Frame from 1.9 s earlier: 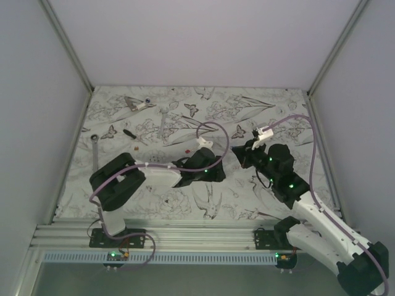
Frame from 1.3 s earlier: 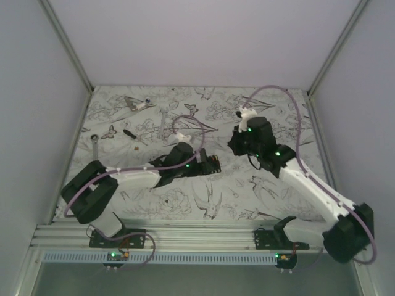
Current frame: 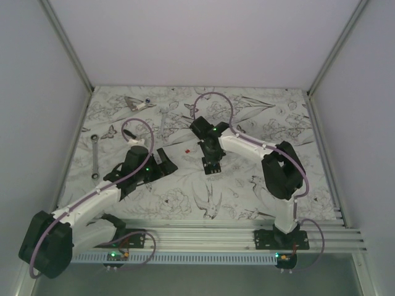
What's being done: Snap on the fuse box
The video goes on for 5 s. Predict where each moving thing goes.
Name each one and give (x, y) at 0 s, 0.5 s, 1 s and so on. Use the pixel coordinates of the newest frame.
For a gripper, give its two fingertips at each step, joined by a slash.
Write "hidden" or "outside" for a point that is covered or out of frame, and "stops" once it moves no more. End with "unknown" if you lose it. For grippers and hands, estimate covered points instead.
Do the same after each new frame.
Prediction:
robot's right gripper: (214, 163)/(214, 163) (215, 164)/(216, 164) (215, 164)/(215, 164) (215, 164)/(215, 163) (215, 164)/(215, 164) (215, 165)/(216, 165) (215, 165)/(215, 164) (215, 165)/(215, 165) (213, 164)/(213, 164) (213, 164)/(213, 164) (211, 171)/(219, 167)

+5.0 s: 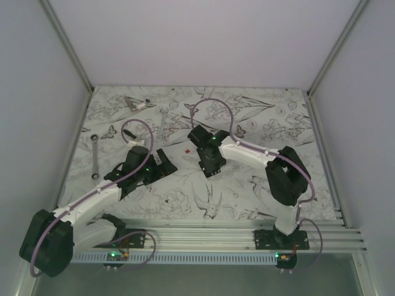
small red fuse: (187, 151) (187, 151) (187, 151) (187, 151) (188, 162) (188, 179) hidden hidden hidden hidden hidden
robot's left gripper: (159, 176)/(176, 168) (169, 165)/(187, 160) (180, 151)/(195, 151) (187, 149)/(194, 149) (187, 160)/(190, 160) (186, 174)/(193, 175) (160, 175)/(175, 171) (143, 178)/(160, 167) stops
robot's right gripper: (211, 171)/(218, 167) (217, 161)/(232, 156) (231, 160)/(250, 156) (230, 159)/(250, 155) (227, 160)/(246, 155) (217, 165)/(235, 158) (194, 179)/(206, 169) (185, 183)/(193, 176) (186, 181)/(190, 178) (196, 186)/(198, 183) (198, 188)/(202, 184)

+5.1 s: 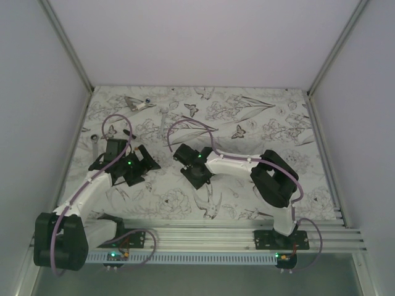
robot's left gripper: (144, 179)/(159, 167) (147, 178)/(162, 166) (165, 177)/(177, 167) (183, 171)/(189, 166) (188, 170)/(192, 168) (192, 170)/(193, 169) (191, 166)/(192, 166) (179, 160)/(179, 160) (179, 155)/(179, 155) (182, 155)/(182, 155) (182, 154)/(182, 154)
robot's right gripper: (198, 188)/(202, 183) (198, 188)/(201, 185) (196, 179)/(198, 176) (194, 172)/(196, 169) (191, 172)/(193, 169) (191, 172)/(193, 169) (190, 170)/(193, 165) (191, 165)/(196, 160) (186, 159)/(187, 157) (184, 156)/(185, 155) (185, 154)/(185, 154)

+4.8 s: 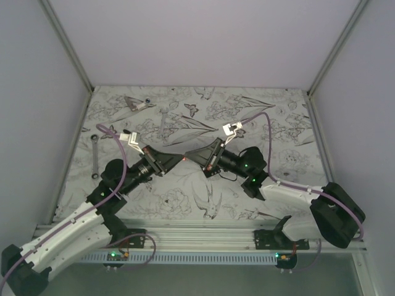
small red fuse: (184, 158) (186, 158) (201, 159) hidden (209, 163) hidden hidden hidden hidden hidden (207, 168)
robot's left gripper: (182, 154)/(182, 154) (178, 157)/(182, 156) (162, 165)/(177, 161) (152, 172)/(170, 165) (150, 175)/(168, 168) stops
robot's right gripper: (185, 154)/(185, 154) (187, 155)/(187, 155) (201, 152)/(201, 152) (211, 161)/(211, 161) (207, 160)/(207, 160) (206, 159)/(206, 159) (207, 159)/(207, 159) (206, 160)/(207, 160) (204, 161)/(204, 161) stops

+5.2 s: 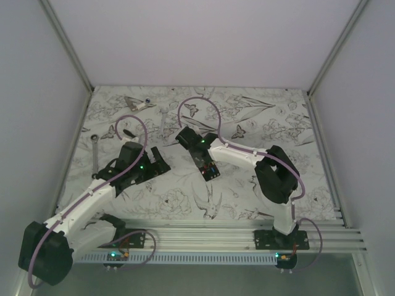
black fuse box: (209, 170) (209, 170) (209, 170) (210, 170) (211, 170) (213, 169) (214, 168) (217, 170) stops
robot's right gripper: (203, 163)/(206, 162) (202, 165)/(206, 163) (204, 166)/(205, 165) (205, 165)/(205, 165) (207, 165)/(208, 164) (210, 164)/(211, 163) (211, 163)/(211, 162) (214, 165)/(216, 164) (213, 165)/(217, 163) (214, 166)/(216, 165) (214, 166)/(215, 166)

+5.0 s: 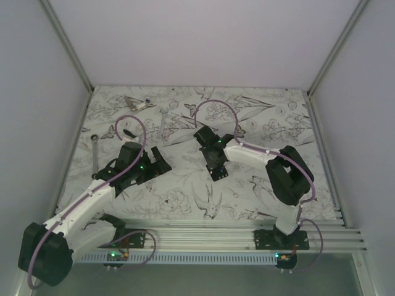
small orange fuse: hidden hidden hidden hidden (136, 148) (136, 148) (136, 148) (138, 150) (153, 160) (171, 167) (181, 174)
robot's left gripper: (153, 176)/(170, 167) (153, 176)/(170, 167) (153, 176)/(170, 167) (147, 168)/(165, 160) (133, 150)/(142, 146) (135, 150)/(142, 147) (133, 150)/(140, 148) (137, 149)/(140, 149) (155, 162)/(158, 162) (172, 167)/(176, 166) (183, 176)/(186, 174)
robot's right gripper: (214, 166)/(215, 166) (215, 163)/(216, 163) (216, 169)/(218, 168) (211, 162)/(223, 157) (217, 164)/(236, 158) (217, 162)/(237, 156) (217, 163)/(237, 156) (217, 163)/(237, 156) (216, 163)/(236, 156) (210, 169)/(228, 162) (195, 180)/(209, 172)

